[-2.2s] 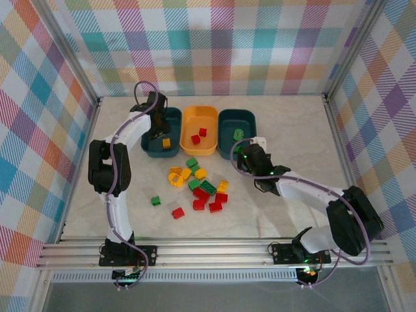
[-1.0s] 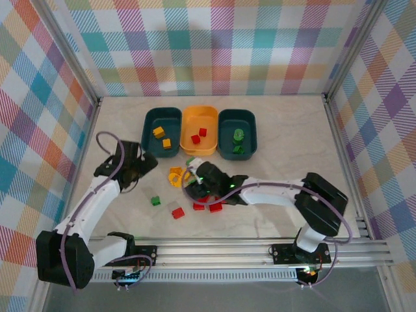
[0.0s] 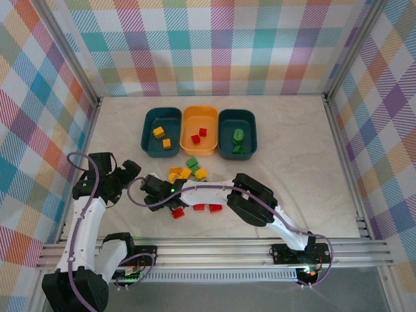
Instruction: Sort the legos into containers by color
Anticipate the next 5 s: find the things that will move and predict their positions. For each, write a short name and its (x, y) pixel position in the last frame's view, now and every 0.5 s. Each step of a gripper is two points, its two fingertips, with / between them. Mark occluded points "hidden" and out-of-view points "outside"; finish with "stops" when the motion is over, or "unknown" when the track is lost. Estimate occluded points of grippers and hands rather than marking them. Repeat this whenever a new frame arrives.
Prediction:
red brick: (199, 205) (199, 205) (199, 205) (199, 205) (199, 205) (199, 205) hidden hidden (206, 132) (206, 136) (207, 142)
red brick: (215, 207) (215, 207) (215, 207) (215, 207) (215, 207) (215, 207) (223, 215) (228, 220) stops
robot's left gripper: (120, 190)/(135, 171) (124, 191)/(138, 172) (138, 191)/(151, 172) (155, 194)/(169, 179) (173, 190)/(191, 183) (190, 200)/(208, 200) (193, 203)/(204, 204) (197, 187)/(207, 188) (194, 131)/(202, 129) (198, 135)/(214, 132) (170, 156)/(191, 149)
robot's right gripper: (151, 200)/(161, 193) (164, 196)/(170, 192) (205, 131)/(212, 131) (228, 130)/(239, 130) (238, 140)/(251, 141) (251, 165)/(264, 167) (251, 161)/(263, 164) (250, 162)/(263, 165) (251, 162)/(264, 165) (250, 161)/(263, 165) (239, 164)/(252, 165)

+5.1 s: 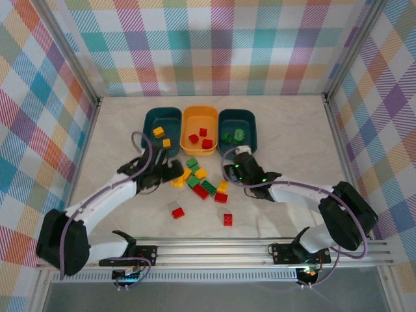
robot's left gripper: (157, 177)/(178, 169) (143, 200)/(160, 185) (162, 184)/(181, 174) (169, 185)/(180, 170) (173, 183)/(179, 173) (169, 190)/(178, 179) (165, 192)/(176, 179) (170, 191)/(180, 181) (170, 190)/(178, 183) (170, 179)/(177, 173) (162, 130)/(168, 124)
robot's right gripper: (227, 168)/(240, 166) (204, 178)/(218, 170) (212, 170)/(228, 163) (213, 170)/(229, 163) (213, 170)/(229, 163) (214, 170)/(229, 164) (214, 171)/(229, 164) (214, 171)/(229, 164) (214, 171)/(229, 164) (215, 170)/(230, 164) (225, 165)/(241, 160)

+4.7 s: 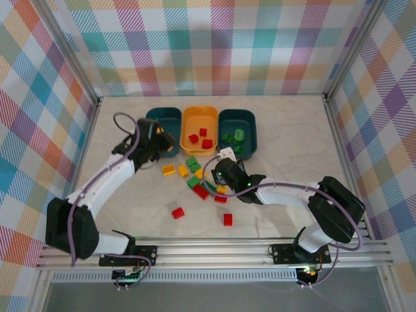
red brick: (228, 220) (228, 220) (228, 220) (228, 220) hidden hidden hidden hidden hidden (202, 139) (202, 139)
robot's left gripper: (163, 148)/(169, 142) (166, 134)/(173, 128) (159, 135)/(174, 123) (150, 191)/(164, 177) (148, 197)/(162, 182) (148, 197)/(161, 182) (152, 205)/(166, 190) (151, 209)/(165, 194) (152, 211)/(166, 196) stops
robot's right gripper: (218, 168)/(233, 163) (227, 163)/(243, 159) (230, 170)/(247, 167) (222, 210)/(239, 208) (225, 220)/(232, 219) (217, 199)/(224, 197) (207, 143)/(213, 142) (196, 130)/(207, 128) (207, 152)/(222, 149) (213, 188)/(230, 187) (216, 196)/(230, 195)

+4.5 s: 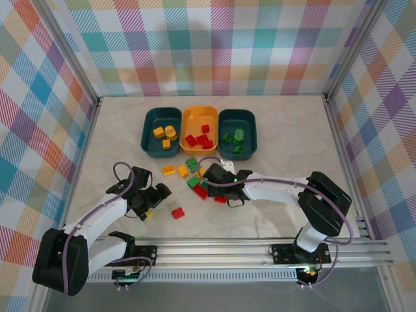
red brick: (221, 198) hidden hidden hidden hidden hidden hidden (203, 136) stops
robot's left gripper: (152, 212)/(168, 196) (152, 211)/(169, 197) (152, 211)/(169, 196) (153, 211)/(169, 196) (153, 210)/(170, 196) (159, 203)/(176, 189) (159, 203)/(176, 189) (133, 202)/(146, 182) (129, 207)/(141, 186) (132, 208)/(143, 188) (133, 208)/(144, 188)
robot's right gripper: (213, 188)/(230, 187) (216, 196)/(230, 195) (223, 197)/(238, 196) (224, 194)/(234, 193) (213, 147)/(224, 147) (197, 130)/(207, 128) (200, 138)/(212, 135) (174, 196)/(188, 187) (173, 212)/(187, 202) (170, 221)/(184, 211) (172, 223)/(182, 215)

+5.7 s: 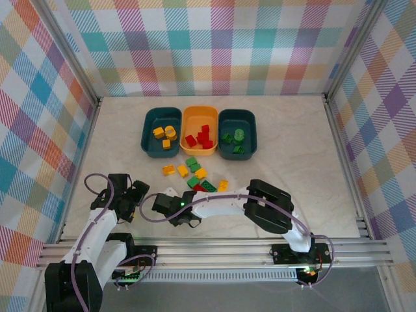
long red brick: (200, 192) (200, 192) (200, 192) (200, 192) (200, 192) hidden hidden hidden hidden (198, 138) (198, 138)
robot's left gripper: (134, 210)/(145, 190) (137, 209)/(152, 192) (147, 203)/(166, 191) (156, 198)/(175, 186) (140, 188)/(154, 171) (139, 197)/(153, 179) (140, 200)/(154, 182) (146, 199)/(159, 182) (164, 198)/(180, 186) stops
robot's right gripper: (175, 214)/(182, 208) (192, 147)/(201, 144) (198, 128)/(206, 126) (201, 132)/(215, 128) (191, 183)/(199, 176) (194, 194)/(201, 187) (197, 199)/(201, 195) (195, 175)/(199, 172) (200, 127)/(204, 126) (197, 134)/(208, 130) (202, 165)/(210, 160)

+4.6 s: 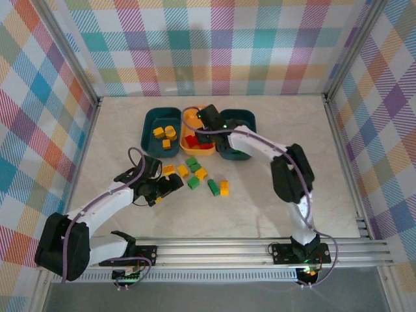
long dark green brick: (213, 187) (213, 187) (213, 187) hidden hidden hidden hidden hidden (239, 136) hidden hidden
robot's left gripper: (162, 197)/(180, 186) (163, 197)/(181, 186) (165, 196)/(183, 186) (164, 196)/(182, 186) (172, 193)/(192, 187) (178, 187)/(199, 183) (183, 187)/(199, 182) (184, 187)/(194, 185) (191, 183)/(201, 182) (224, 146)/(234, 146) (228, 140)/(245, 140)
robot's right gripper: (200, 135)/(211, 131) (203, 171)/(212, 165) (205, 186)/(213, 179) (207, 178)/(212, 175) (234, 126)/(239, 126) (233, 134)/(247, 132) (235, 159)/(250, 157) (233, 163)/(247, 161) (243, 162)/(258, 162) (262, 160)/(278, 167) (261, 159)/(277, 166)

